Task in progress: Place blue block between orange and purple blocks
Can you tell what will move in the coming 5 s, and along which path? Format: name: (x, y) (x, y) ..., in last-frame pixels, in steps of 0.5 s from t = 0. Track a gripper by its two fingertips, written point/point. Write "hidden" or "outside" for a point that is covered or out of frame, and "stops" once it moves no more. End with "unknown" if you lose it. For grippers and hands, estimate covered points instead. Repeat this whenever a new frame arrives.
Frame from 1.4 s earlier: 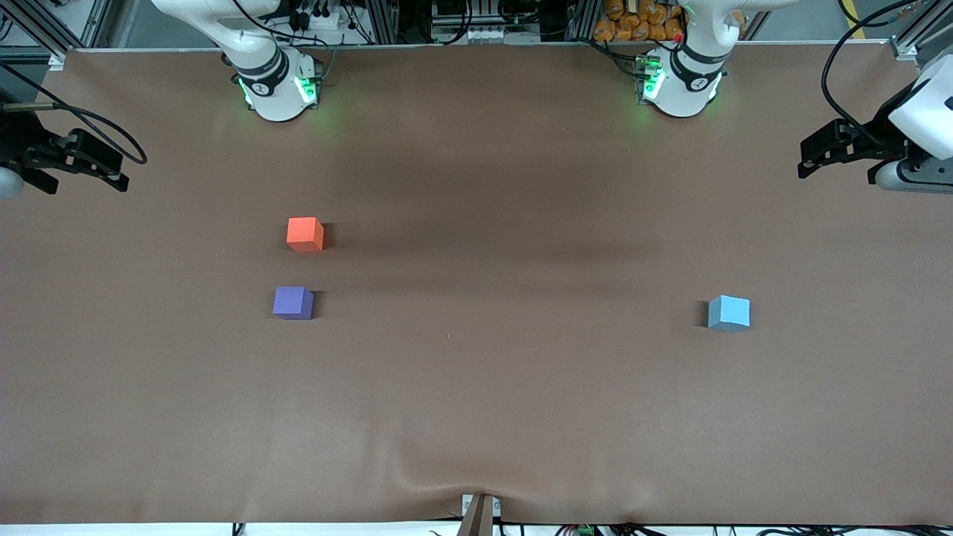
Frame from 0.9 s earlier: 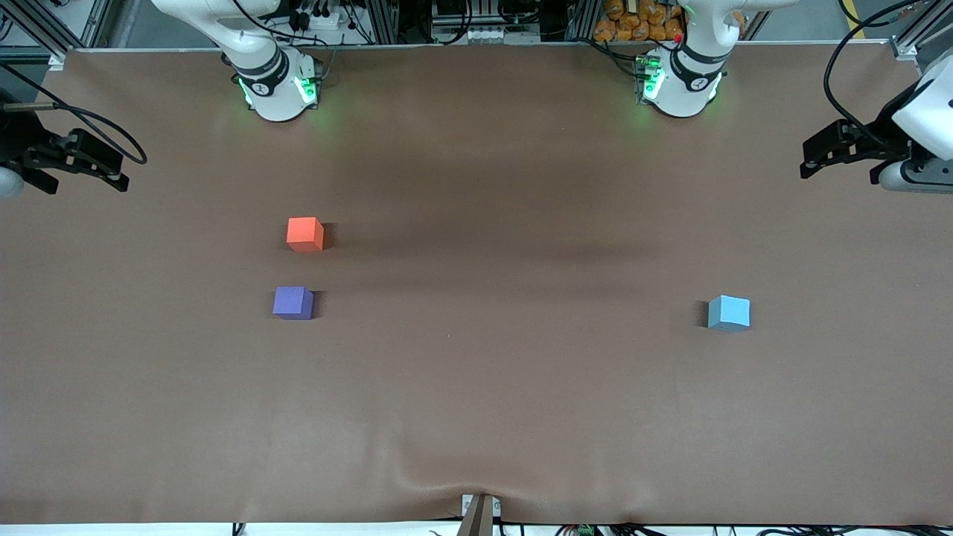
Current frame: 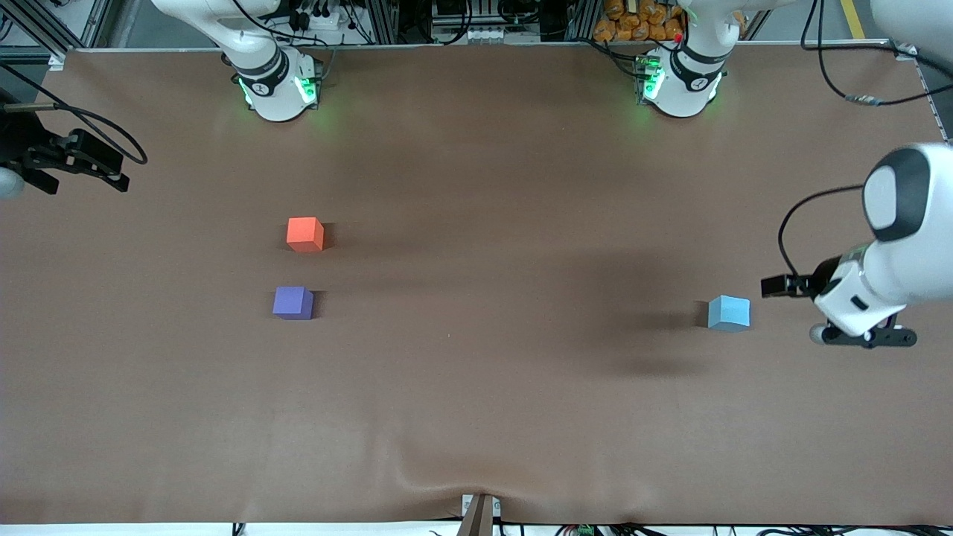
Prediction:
blue block: (728, 313) (728, 313) (728, 313) (728, 313) hidden hidden hidden hidden (456, 228) stops
robot's left gripper: (766, 292)/(817, 293) (734, 313)/(777, 317) (713, 312)/(753, 319) (706, 312)/(741, 318) (699, 318)/(724, 323) (559, 283)/(583, 289) (457, 232)/(479, 234) (436, 233)/(472, 234) (487, 275)/(533, 270) (624, 293)/(675, 283) (708, 249)/(761, 240)
robot's right gripper: (61, 189)/(126, 186) (61, 189)/(126, 186) (61, 189)/(126, 186) (62, 188)/(127, 186) (61, 188)/(127, 185) (62, 188)/(127, 185) (62, 188)/(127, 185) (66, 190)/(130, 187) (123, 221)/(182, 215) (292, 221)/(344, 214) (404, 229)/(450, 228)

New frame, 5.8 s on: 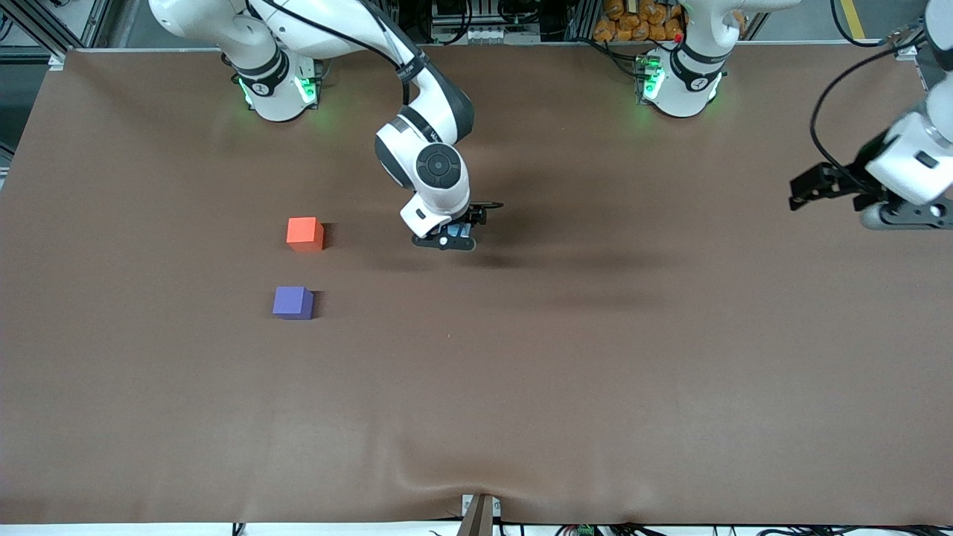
blue block: (456, 228) (456, 228) (443, 230) (378, 245) (303, 256) (296, 259) (296, 262) (296, 266) stops
robot's left gripper: (794, 206)/(853, 205) (780, 190)/(842, 189) stops
robot's right gripper: (433, 220)/(471, 223) (445, 219)/(479, 222) (437, 221)/(462, 223) (369, 238)/(393, 241) (281, 240)/(306, 240) (283, 246)/(306, 246) (277, 250)/(299, 248) (282, 255)/(304, 253) (286, 261)/(307, 258) (288, 263)/(309, 261) (279, 260)/(314, 256)

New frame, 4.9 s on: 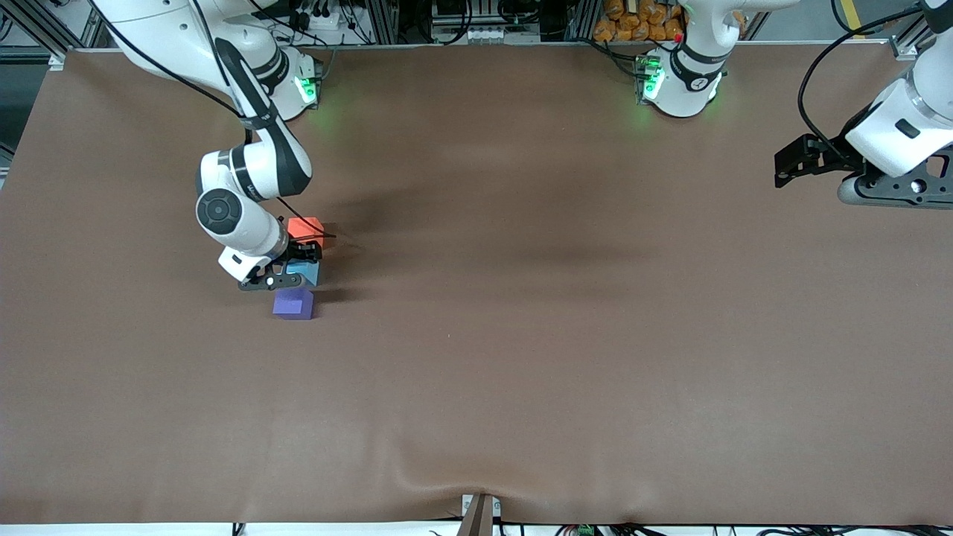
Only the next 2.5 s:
robot's right gripper: (285, 263)/(312, 260) (246, 256)/(289, 253) (144, 252)/(197, 252) (43, 210)/(103, 212) (24, 193)/(90, 191) (34, 182)/(98, 179)

